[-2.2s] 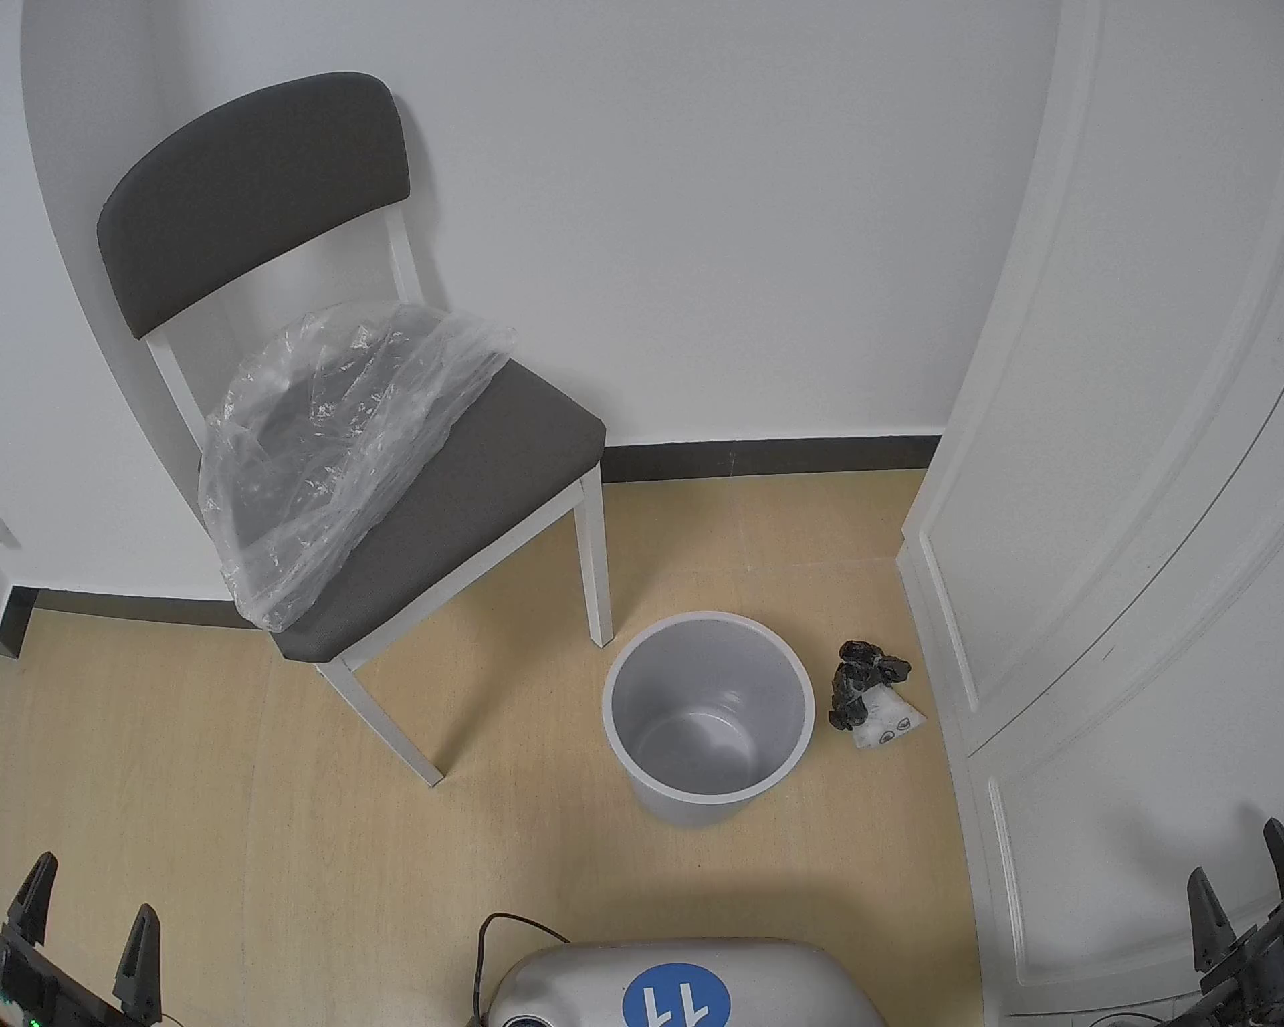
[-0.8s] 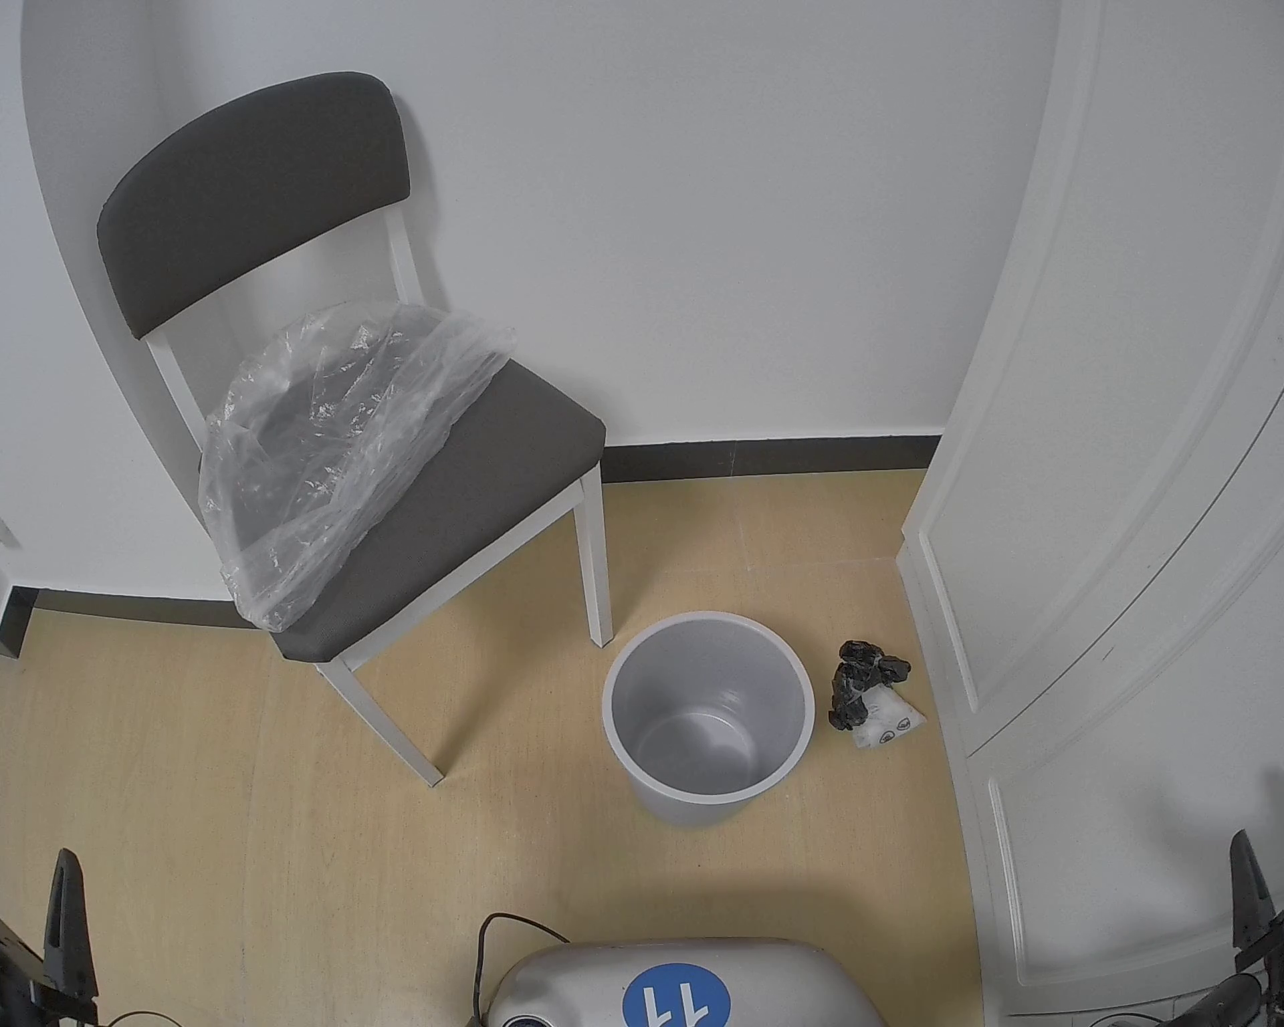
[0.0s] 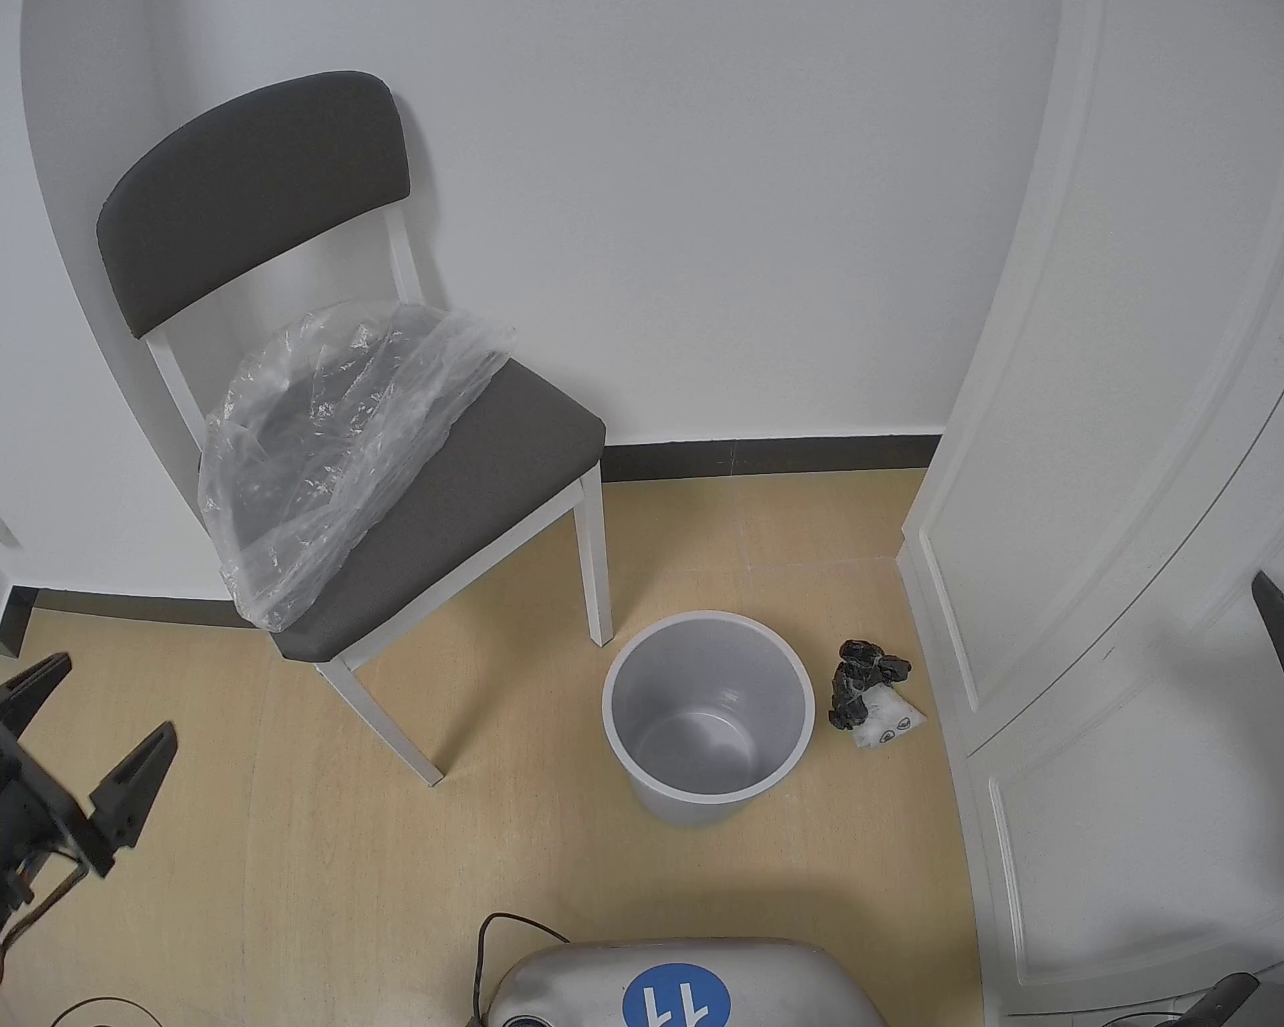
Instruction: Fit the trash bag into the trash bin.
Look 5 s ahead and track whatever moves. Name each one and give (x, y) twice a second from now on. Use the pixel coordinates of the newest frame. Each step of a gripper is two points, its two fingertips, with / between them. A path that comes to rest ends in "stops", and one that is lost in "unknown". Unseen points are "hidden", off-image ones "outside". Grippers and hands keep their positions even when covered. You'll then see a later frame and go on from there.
robot's left gripper: (70, 664)/(169, 730) (153, 585)/(258, 638) (217, 522)/(317, 565) (234, 497)/(330, 538) (228, 493)/(323, 534) (216, 525)/(307, 564) (207, 531)/(295, 567) (190, 488)/(278, 518) (192, 494)/(282, 526) (210, 501)/(302, 536) (224, 468)/(317, 503)
robot's right gripper: (1258, 578)/outside (1181, 500)/(1239, 505) (1164, 504)/(1224, 506) (1170, 518)/(1237, 517) (1139, 557)/(1210, 556) (992, 616)/(1085, 602) (927, 693)/(1034, 653) (915, 711)/(1024, 666) (868, 669)/(994, 617) (931, 524)/(1064, 496) (902, 597)/(1031, 570)

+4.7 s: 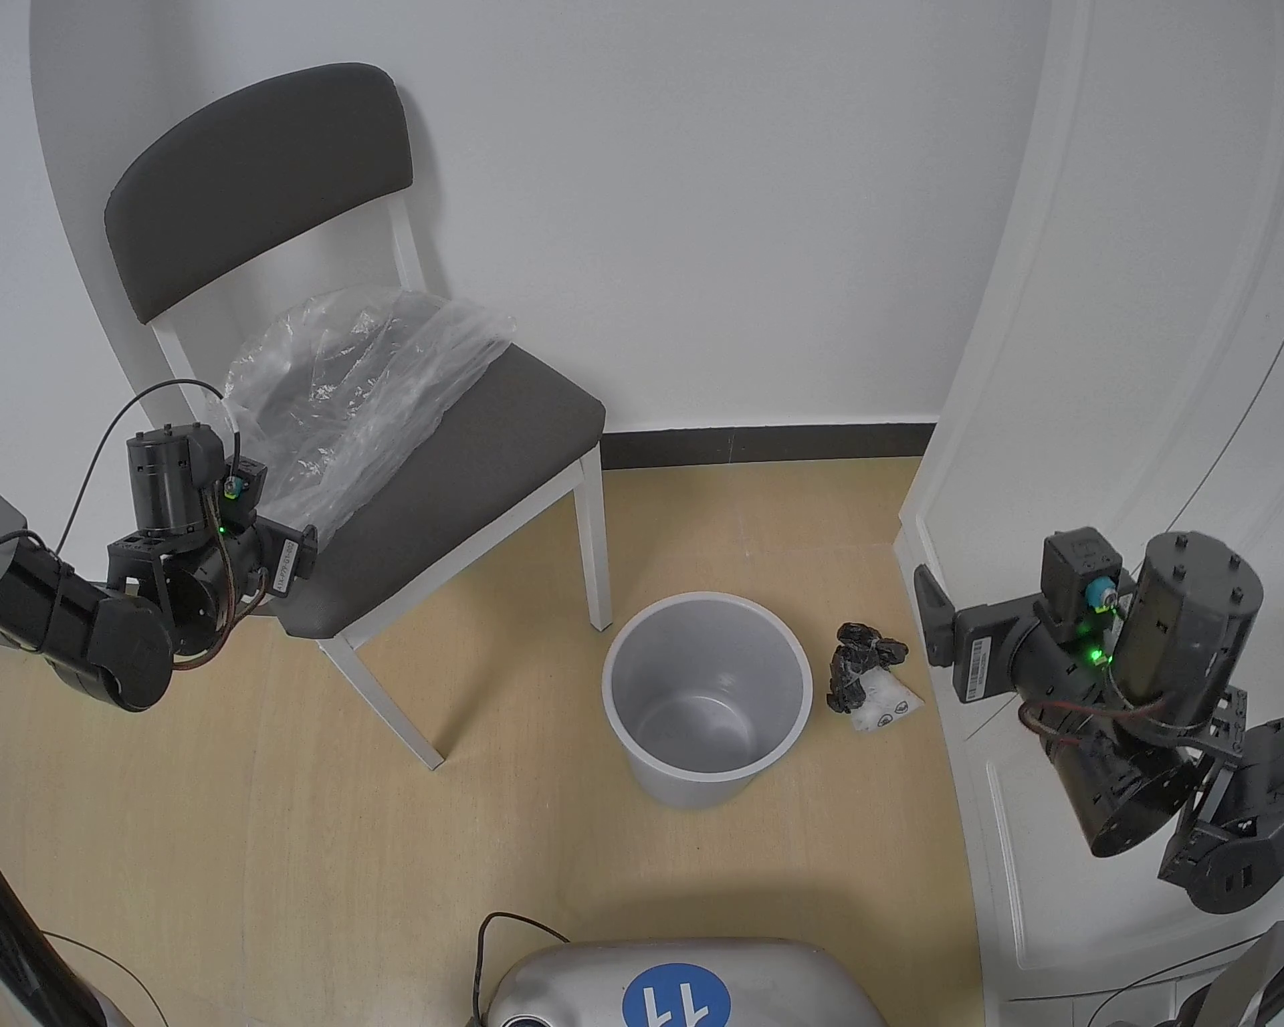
clear plastic trash bag: (341, 427) (341, 427) (339, 423) (327, 405) (323, 409) (319, 409) (314, 406) (303, 404) (292, 403) stops
robot's left gripper: (214, 497)/(307, 533) (249, 448)/(342, 481) (268, 465)/(356, 497) (207, 455)/(294, 475) (185, 475)/(275, 488) (253, 431)/(344, 439) (292, 432)/(378, 440) (249, 445)/(330, 444) (246, 435)/(328, 431) (220, 457)/(300, 452) (211, 467)/(290, 462)
robot's right gripper: (926, 572)/(1057, 541) (884, 606)/(1013, 580) (869, 616)/(995, 590) (870, 609)/(996, 585) (870, 610)/(995, 585) (872, 603)/(995, 580) stops

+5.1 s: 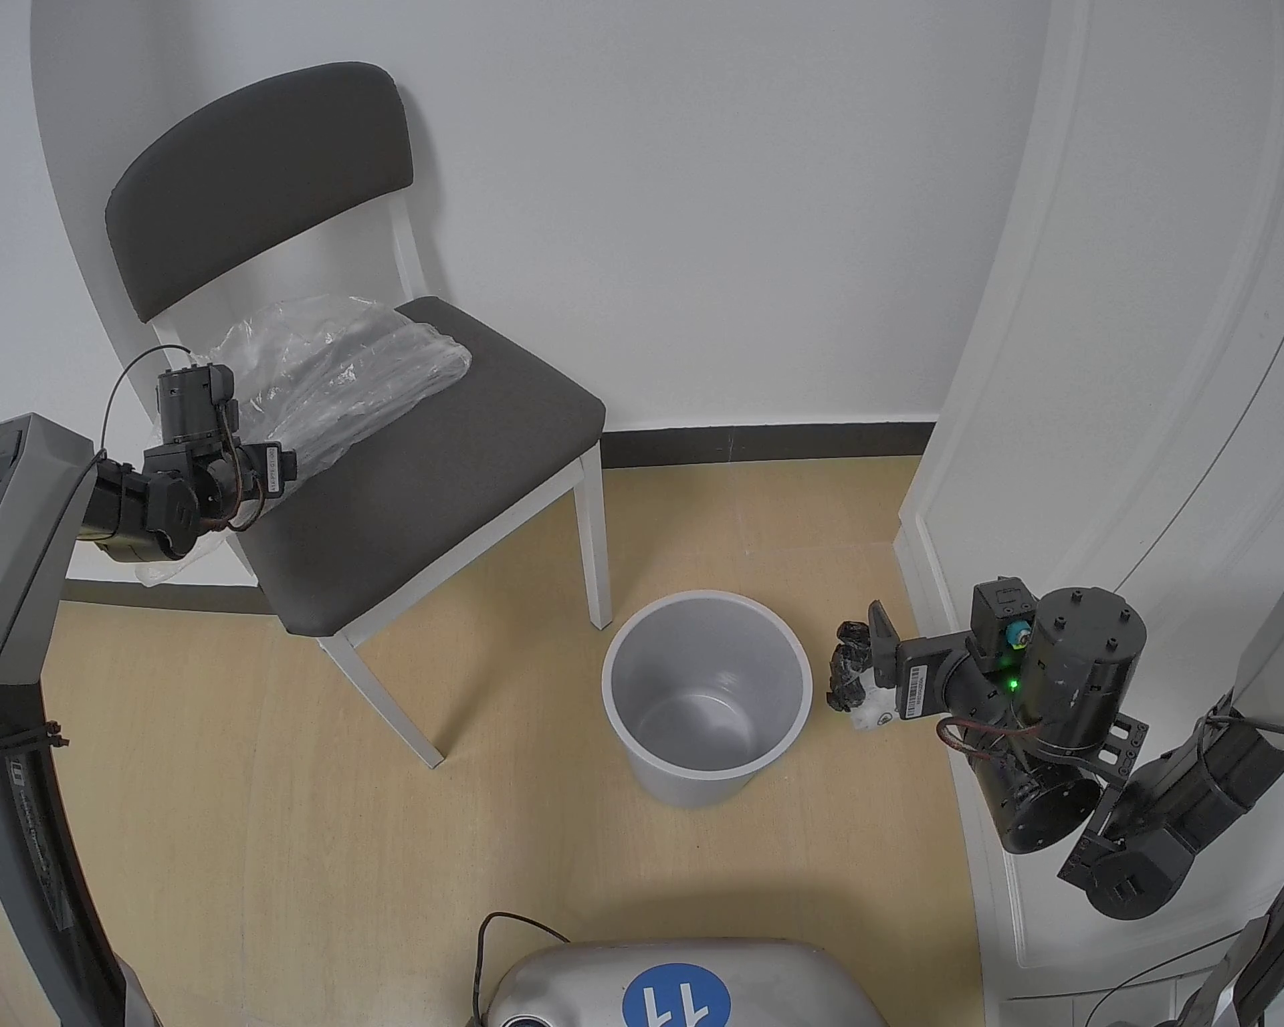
clear plastic trash bag: (291, 407) (285, 419) (319, 417) (431, 394) (556, 391) (620, 420) (646, 437) (668, 416) (648, 437) (602, 486) (603, 518)
robot's left gripper: (210, 466)/(289, 461) (253, 462)/(257, 462) (323, 385)/(328, 384) (478, 244)/(485, 242) (535, 218)/(542, 215) (576, 209)/(584, 205) (593, 233)/(601, 230) (589, 235)/(597, 232) (576, 232)/(584, 229) (587, 236)/(596, 233) (589, 255)/(598, 252)
robot's right gripper: (880, 605)/(999, 584) (877, 602)/(997, 581) (838, 590)/(960, 575) (796, 627)/(921, 604) (748, 674)/(872, 649) (657, 687)/(783, 675) (637, 607)/(762, 616) (763, 430)/(865, 476) (831, 420)/(926, 465) (693, 682)/(808, 678) (723, 621)/(837, 625)

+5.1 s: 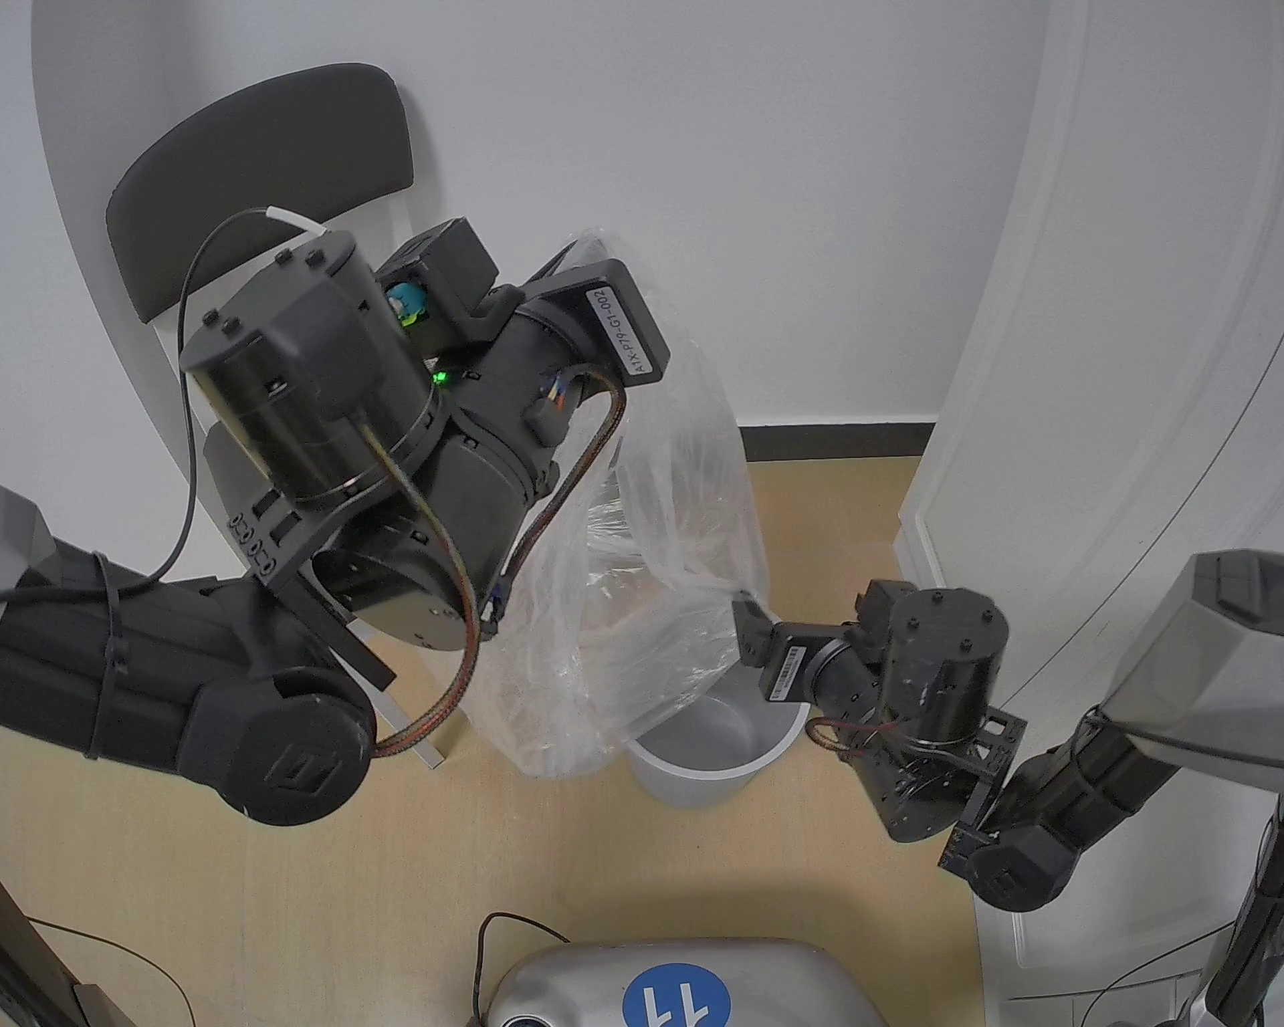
clear plastic trash bag: (610, 522) (648, 460) (637, 434) (617, 430) (623, 421) (646, 404) (666, 361) (651, 383) (645, 387) (644, 381) (653, 370)
robot's left gripper: (588, 258)/(596, 256) (576, 247)/(584, 244) (575, 215)/(584, 212) (610, 184)/(619, 181) (646, 177)/(655, 173) (652, 151)/(661, 146) (597, 60)/(607, 54) (652, 105)/(661, 100) (666, 134)/(674, 130) (648, 128)/(656, 123) (694, 111)/(702, 106)
robot's right gripper: (744, 592)/(858, 600) (690, 660)/(813, 659) (653, 572)/(761, 623) (644, 493)/(735, 583) (596, 528)/(693, 616) (595, 559)/(694, 640) (630, 531)/(724, 614) (625, 489)/(718, 586) (577, 544)/(677, 636) (569, 563)/(671, 651) (622, 466)/(705, 569)

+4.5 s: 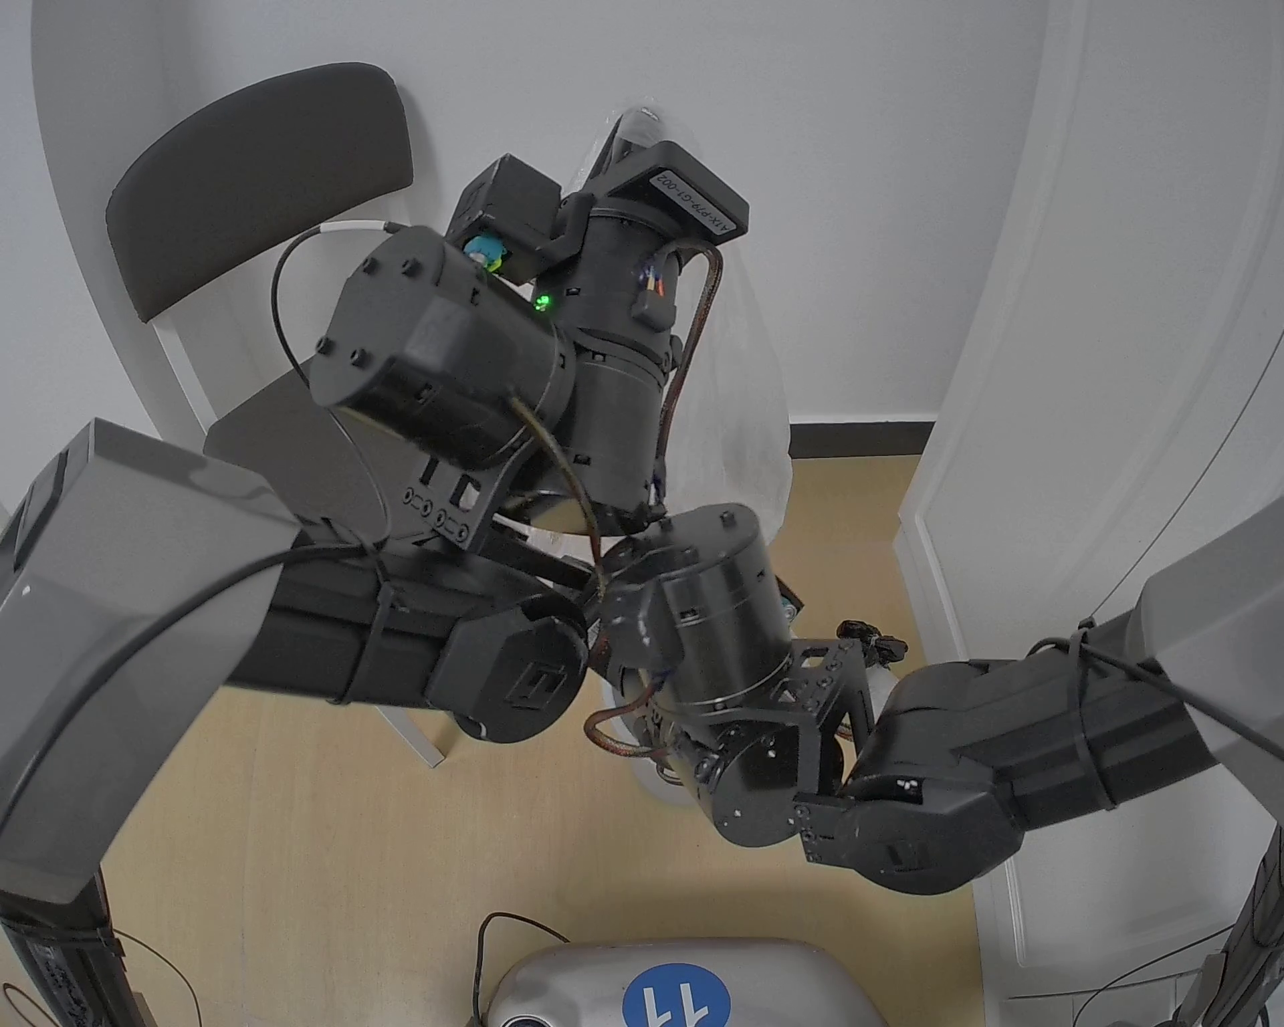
clear plastic trash bag: (644, 381) (653, 370) (658, 365) (650, 387) (641, 390) (650, 411) (671, 456) (694, 532) (729, 573) (700, 612) (674, 666)
robot's left gripper: (648, 128)/(656, 123) (694, 111)/(702, 106) (659, 77)/(667, 71) (596, 122)/(605, 117) (595, 97)/(606, 91) (614, 119)/(625, 114) (668, 185)/(679, 181) (568, 302)/(575, 301) (572, 445)/(578, 446) (584, 505)/(590, 506) (601, 546)/(606, 546)
robot's right gripper: (569, 563)/(671, 651) (622, 466)/(705, 569) (656, 442)/(733, 547) (674, 460)/(750, 555) (693, 468)/(767, 557) (686, 473)/(765, 560) (724, 516)/(728, 520) (806, 562)/(812, 564) (882, 550)/(887, 552) (810, 609)/(815, 610) (766, 672)/(770, 674)

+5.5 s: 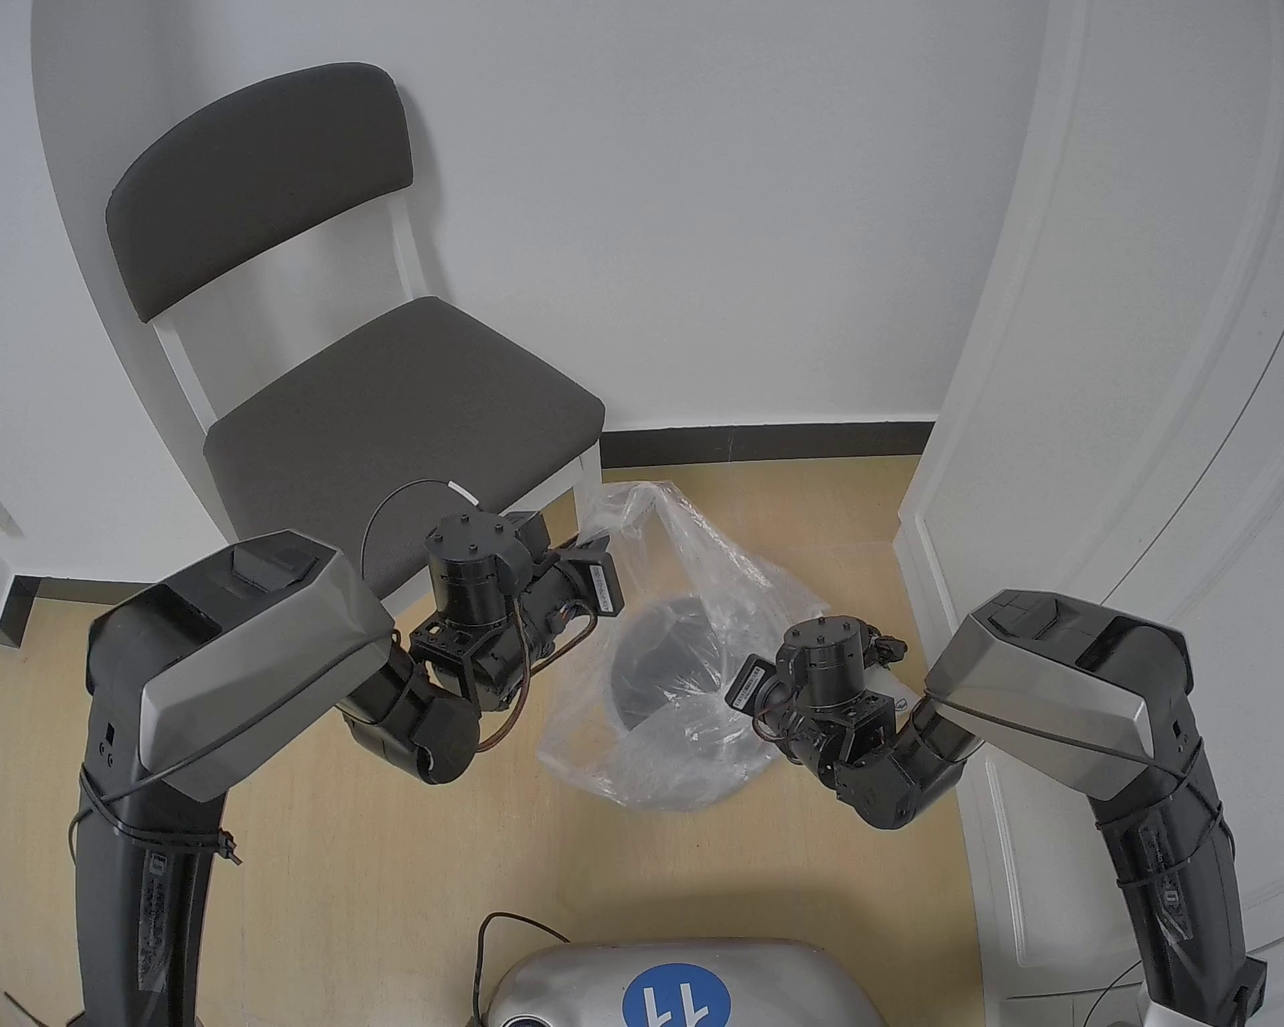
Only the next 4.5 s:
clear plastic trash bag: (678, 652) (700, 639) (722, 626) (732, 629) (722, 642) (712, 653) (710, 669) (711, 689) (708, 709) (706, 714)
robot's left gripper: (597, 535)/(602, 535) (617, 497)/(623, 496) (684, 527)/(689, 527) (696, 527)/(702, 527) (672, 551)/(676, 551) (624, 556)/(629, 557) (574, 591)/(579, 592) (560, 600)/(565, 601) (559, 633)/(563, 635) (537, 628)/(541, 631)
robot's right gripper: (753, 668)/(757, 670) (764, 630)/(767, 632) (781, 624)/(784, 626) (801, 602)/(803, 604) (765, 623)/(769, 625) (784, 625)/(788, 626) (839, 643)/(843, 643) (861, 679)/(866, 678) (833, 724)/(837, 724) (847, 718)/(856, 716)

